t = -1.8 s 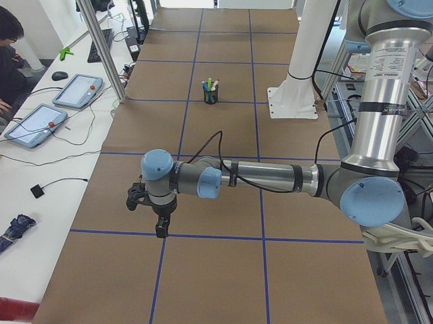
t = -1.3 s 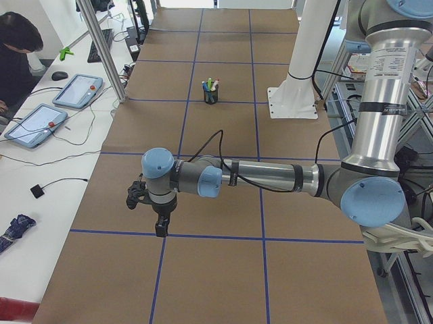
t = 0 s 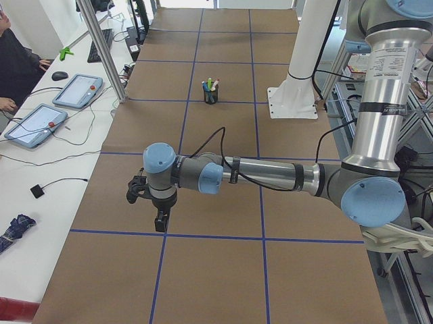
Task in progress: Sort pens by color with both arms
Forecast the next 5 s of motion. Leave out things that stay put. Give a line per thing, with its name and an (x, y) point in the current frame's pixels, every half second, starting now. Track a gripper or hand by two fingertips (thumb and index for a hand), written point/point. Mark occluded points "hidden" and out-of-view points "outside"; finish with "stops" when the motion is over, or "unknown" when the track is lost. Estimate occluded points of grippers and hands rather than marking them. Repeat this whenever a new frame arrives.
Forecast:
hand on the left: (15, 105)/(15, 110) (22, 101)/(21, 106) (23, 92)/(21, 97) (19, 77)/(18, 84) (16, 63)/(16, 71) (21, 61)/(24, 68) (27, 59)/(32, 64) stops
hand on the right: (46, 63)/(51, 63) (45, 63)/(51, 63) (38, 62)/(42, 62) (28, 60)/(28, 59) (18, 58)/(14, 58) (24, 61)/(24, 62) (31, 65)/(34, 66) (34, 66)/(39, 68) stops
robot's left gripper: (163, 226)/(169, 204) (155, 208)/(163, 186) (158, 199)/(166, 179) (158, 199)/(166, 179) (159, 200)/(167, 180) (162, 200)/(169, 179) stops
robot's right gripper: (208, 3)/outside (203, 8)/(205, 6) (193, 20)/(196, 17) (184, 36)/(188, 31) (189, 59)/(192, 52) (194, 74)/(197, 67) (198, 79)/(200, 72) (200, 83)/(202, 77) (202, 85)/(203, 80) (204, 87)/(204, 83) (204, 87)/(205, 84)

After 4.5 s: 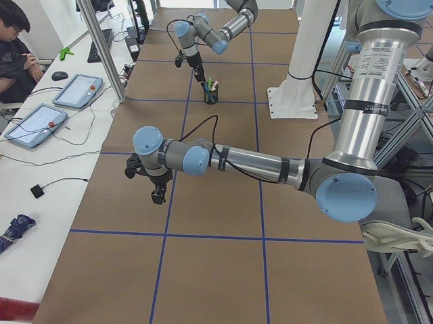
blue marker pen: (208, 92) (208, 92) (208, 92) (207, 91) (205, 85) (194, 72) (177, 56) (158, 55) (152, 63) (155, 72) (158, 78)
hand on the right: (35, 66)/(40, 67) (33, 64)/(38, 65) (32, 62)/(35, 64) (31, 60)/(29, 66) stops
robot's left gripper: (163, 201)/(170, 180) (163, 201)/(170, 180) (163, 200)/(170, 180) (163, 200)/(170, 180) (163, 200)/(170, 180) (163, 200)/(170, 180) (163, 201)/(170, 180) (163, 204)/(170, 183) (162, 209)/(169, 188) (161, 213)/(168, 192) (160, 213)/(167, 191)
robot's right gripper: (204, 87)/(205, 83) (204, 87)/(205, 84) (203, 86)/(204, 83) (203, 86)/(203, 84) (200, 82)/(200, 80) (195, 60)/(195, 60) (178, 45)/(178, 44) (156, 47)/(157, 45) (156, 60)/(157, 58) (158, 66)/(159, 64) (161, 71)/(162, 70)

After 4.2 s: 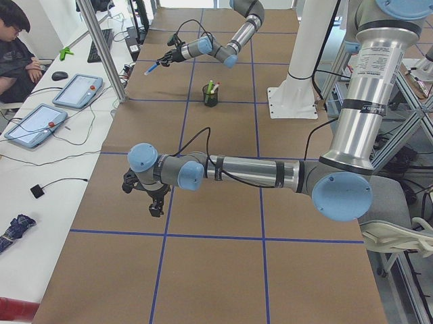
blue marker pen: (153, 68) (156, 75) (160, 82) (163, 88) hidden hidden hidden hidden (164, 89) stops
robot's left gripper: (161, 213)/(168, 191) (161, 213)/(167, 192) (160, 213)/(167, 191) (158, 210)/(165, 189) (148, 186)/(155, 166) (165, 137)/(170, 120) (189, 103)/(190, 89) (208, 82)/(206, 71) (218, 84)/(216, 75) (219, 87)/(218, 80) (219, 87)/(218, 83)
robot's right gripper: (157, 64)/(158, 62) (160, 69)/(161, 67) (162, 74)/(163, 72) (163, 79)/(165, 72) (158, 65)/(161, 59) (158, 46)/(162, 41) (161, 45)/(165, 40) (165, 48)/(169, 43) stops

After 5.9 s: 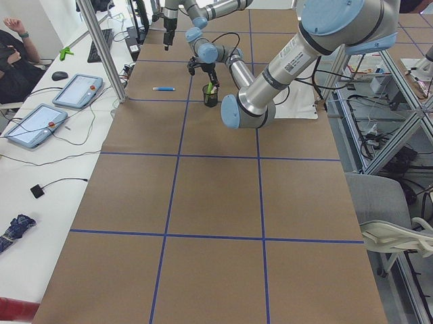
white marker with red cap: (212, 92) (215, 87) (218, 81) (217, 76) (195, 75) (173, 73) (156, 76) (152, 81) (158, 88) (161, 91) (162, 93)
robot's left gripper: (218, 87)/(218, 84) (218, 85)/(218, 84) (223, 77)/(223, 75) (228, 69)/(228, 67) (209, 66)/(209, 64) (181, 72)/(181, 69) (164, 75)/(164, 73) (161, 83)/(161, 81) (169, 89)/(169, 87) (171, 93)/(172, 90) (171, 93)/(171, 91)

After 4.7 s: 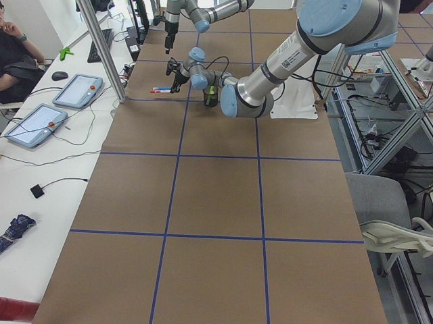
robot's left gripper: (171, 93)/(172, 91) (170, 93)/(171, 90) (169, 92)/(170, 82) (157, 90)/(158, 78) (153, 101)/(154, 87) (150, 112)/(153, 97) (149, 114)/(153, 99) stops
robot's right gripper: (168, 55)/(171, 49) (168, 55)/(171, 50) (168, 55)/(171, 50) (170, 55)/(173, 51) (187, 61)/(188, 56) (207, 71)/(205, 65) (216, 79)/(210, 71) (215, 83)/(208, 75) (215, 84)/(211, 79) (217, 85)/(213, 82) (218, 86)/(214, 83)

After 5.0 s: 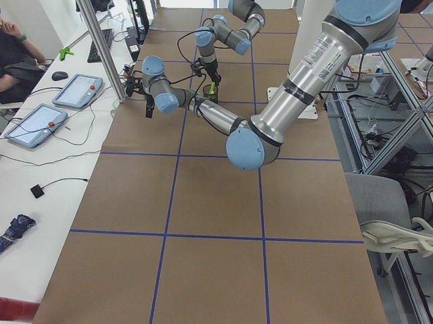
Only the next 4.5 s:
green highlighter pen: (211, 93) (211, 93) (210, 91) (208, 88) (200, 81) (193, 73) (186, 65) hidden hidden hidden
hand on the right: (3, 28)/(1, 23) (3, 28)/(1, 23) (3, 28)/(1, 23) (3, 28)/(1, 23) (3, 29)/(1, 24) (3, 30)/(1, 25) (4, 31)/(1, 27) (10, 36)/(11, 33) (17, 41)/(21, 39) (24, 46)/(31, 46)
robot's right gripper: (218, 86)/(214, 83) (217, 86)/(214, 83) (216, 85)/(215, 84) (213, 81)/(212, 79) (215, 66)/(213, 64) (212, 58)/(211, 57) (189, 65)/(189, 63) (169, 76)/(170, 74) (164, 87)/(165, 85) (165, 93)/(166, 91)

